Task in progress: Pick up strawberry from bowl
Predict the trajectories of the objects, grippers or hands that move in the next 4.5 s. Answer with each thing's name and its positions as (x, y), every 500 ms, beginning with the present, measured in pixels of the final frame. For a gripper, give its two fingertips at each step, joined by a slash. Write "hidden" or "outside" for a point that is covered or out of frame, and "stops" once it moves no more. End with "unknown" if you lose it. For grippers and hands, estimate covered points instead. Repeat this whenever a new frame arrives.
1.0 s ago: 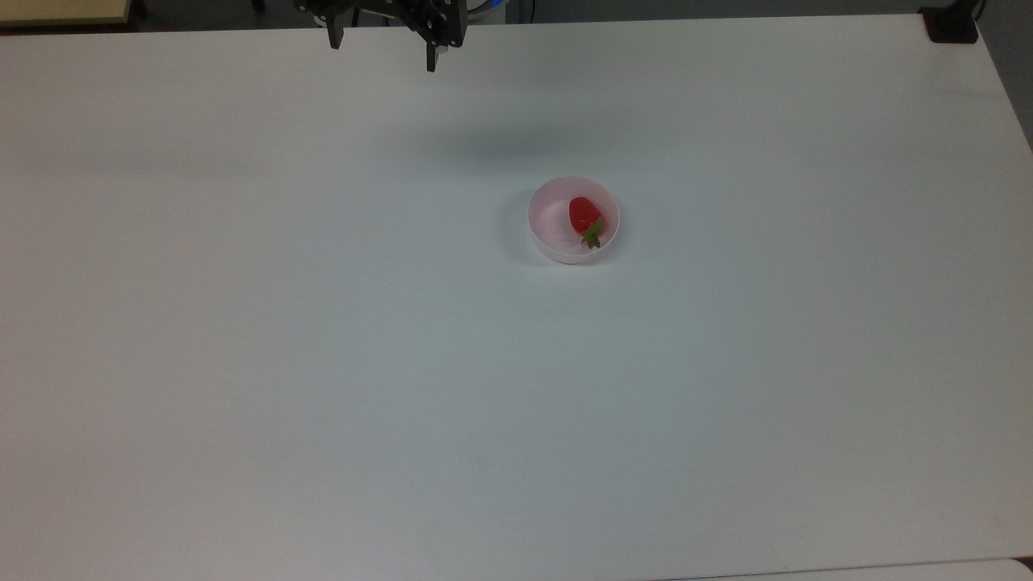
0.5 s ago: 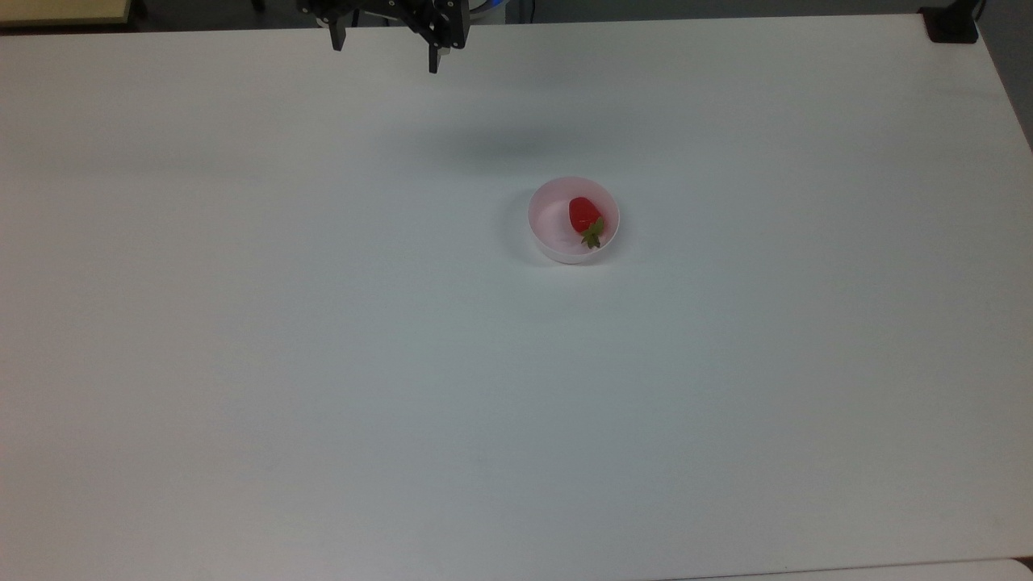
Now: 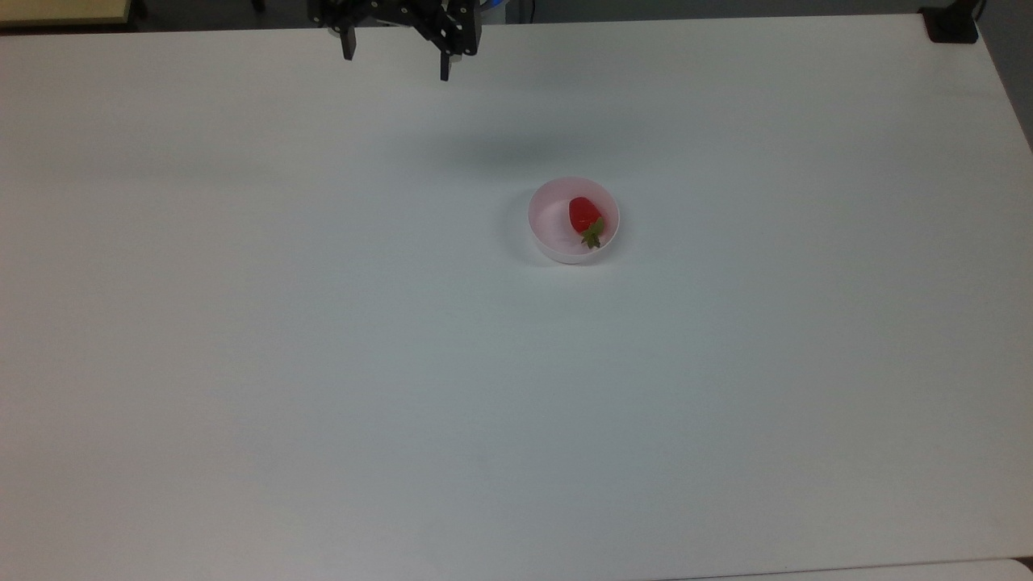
red toy strawberry: (587, 221) (587, 221) (587, 221) (587, 221) (584, 221) (580, 214) (541, 212) (454, 226) (369, 266) (365, 271)
black robot gripper: (349, 58)/(444, 79) (448, 116)/(539, 123) (519, 188)/(593, 184) (547, 220)/(604, 214) (560, 223)/(606, 217) (563, 218)/(600, 209) (524, 215)/(560, 206) (436, 224)/(472, 219) (351, 263)/(391, 258) (331, 250)/(410, 250)

